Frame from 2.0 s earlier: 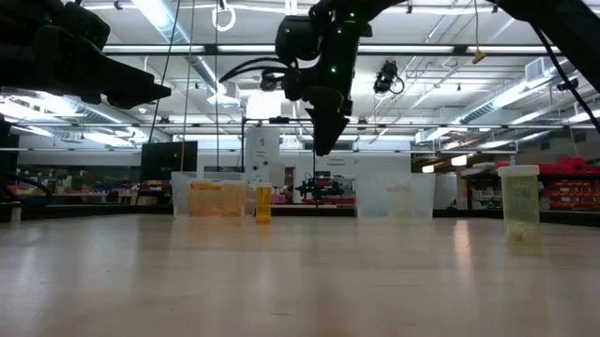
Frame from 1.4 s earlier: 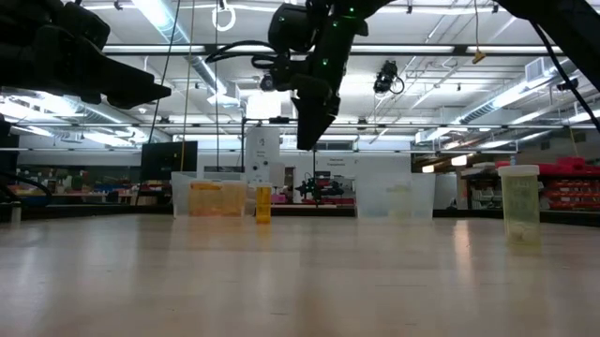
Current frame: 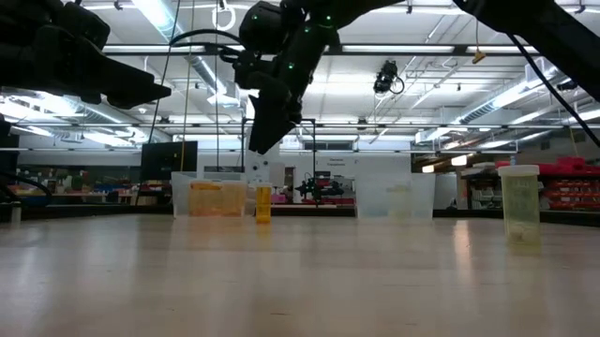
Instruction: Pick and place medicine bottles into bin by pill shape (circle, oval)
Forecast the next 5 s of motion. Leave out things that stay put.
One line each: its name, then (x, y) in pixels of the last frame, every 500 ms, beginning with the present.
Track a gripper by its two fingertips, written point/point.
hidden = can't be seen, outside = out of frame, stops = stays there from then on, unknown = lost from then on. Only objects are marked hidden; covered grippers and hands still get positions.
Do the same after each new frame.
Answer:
orange pill bottle: (263, 203) (263, 203) (263, 203) (263, 203) (264, 203) (265, 203) (266, 203) (269, 203) (273, 193) (274, 172) (275, 150)
robot's right gripper: (254, 147)/(262, 151) (247, 161)/(255, 164) (245, 180)/(253, 181) (256, 186)/(264, 185) (257, 186)/(264, 186) (260, 186)/(264, 186) (260, 186)/(264, 186) (264, 187)/(268, 187) (269, 177)/(272, 176) (266, 153)/(270, 153) (271, 134)/(274, 135)

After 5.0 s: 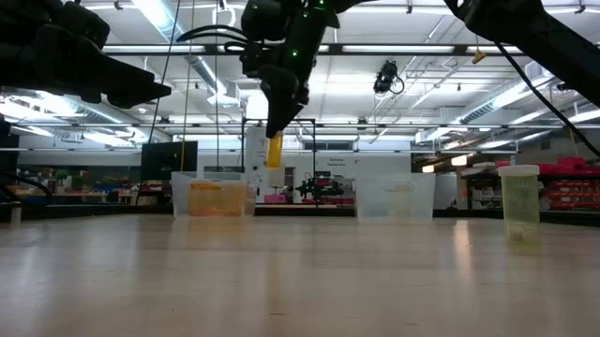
orange pill bottle: (275, 150) (292, 148) (317, 135) (332, 124) (347, 124) (354, 138) (368, 164) (373, 185) (374, 194) (372, 192) (368, 180)
robot's right gripper: (271, 134)/(274, 135) (288, 134)/(291, 135) (312, 123)/(315, 124) (332, 108)/(336, 108) (341, 115)/(347, 115) (348, 128)/(354, 128) (361, 157)/(366, 156) (365, 180)/(370, 178) (368, 193)/(373, 191) (366, 193)/(371, 191) (355, 173)/(360, 171)

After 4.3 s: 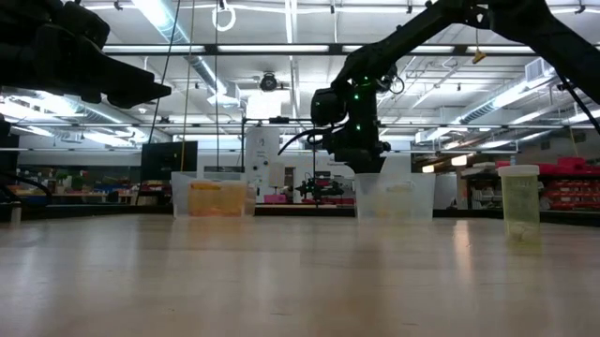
orange pill bottle: (373, 197) (369, 184) (366, 172) (367, 180) (368, 188) (369, 195) (370, 201) stops
robot's right gripper: (365, 193)/(370, 191) (363, 187)/(368, 185) (357, 165)/(363, 163) (367, 165)/(373, 163) (361, 170)/(368, 169) (363, 189)/(369, 187) (367, 191)/(374, 189) (367, 193)/(376, 189) (369, 193)/(379, 189) (374, 196)/(384, 191) (374, 180)/(385, 177)

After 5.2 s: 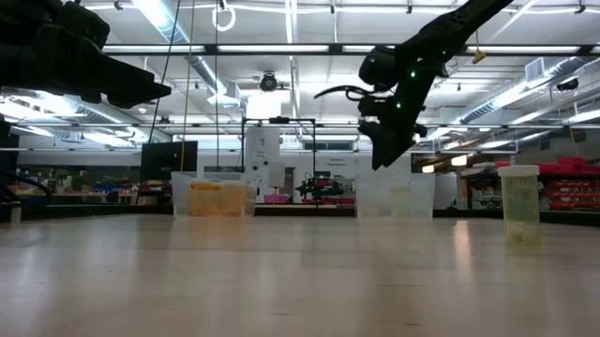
robot's right gripper: (374, 169)/(385, 167) (369, 135)/(378, 137) (371, 124)/(376, 129) (397, 115)/(398, 124) (445, 90)/(435, 105) (488, 116)/(471, 131) (537, 115)/(509, 135) (588, 189)/(552, 193) (564, 191)/(535, 197) (533, 187)/(509, 190) (515, 184)/(499, 187)

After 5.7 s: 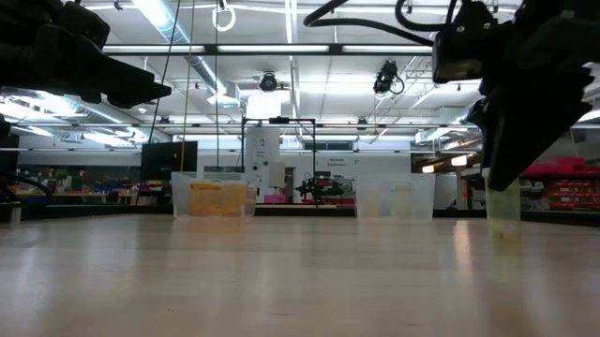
pale yellow pill bottle: (503, 204) (465, 190) (427, 176) (389, 162) (372, 152) (355, 141) (362, 150) (363, 156) (369, 182) (374, 196) (375, 200)
robot's right gripper: (497, 187)/(489, 188) (438, 145)/(433, 149) (401, 137)/(398, 139) (388, 147)/(384, 147) (358, 131)/(355, 131) (351, 130)/(351, 130) (357, 140)/(359, 140) (358, 147)/(360, 148) (364, 185)/(366, 184) (368, 189)/(372, 188) (372, 190)/(376, 189)

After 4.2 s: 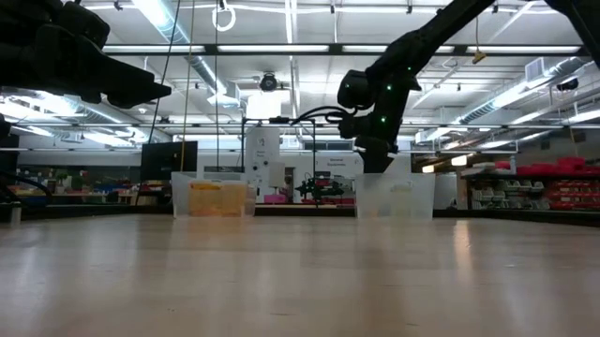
robot's right gripper: (365, 188)/(368, 187) (371, 189)/(374, 189) (372, 190)/(376, 189) (372, 190)/(375, 189) (370, 175)/(374, 176) (370, 158)/(373, 159) (368, 110)/(372, 113) (386, 72)/(388, 78) (398, 38)/(400, 46) (414, 12)/(414, 22) outside

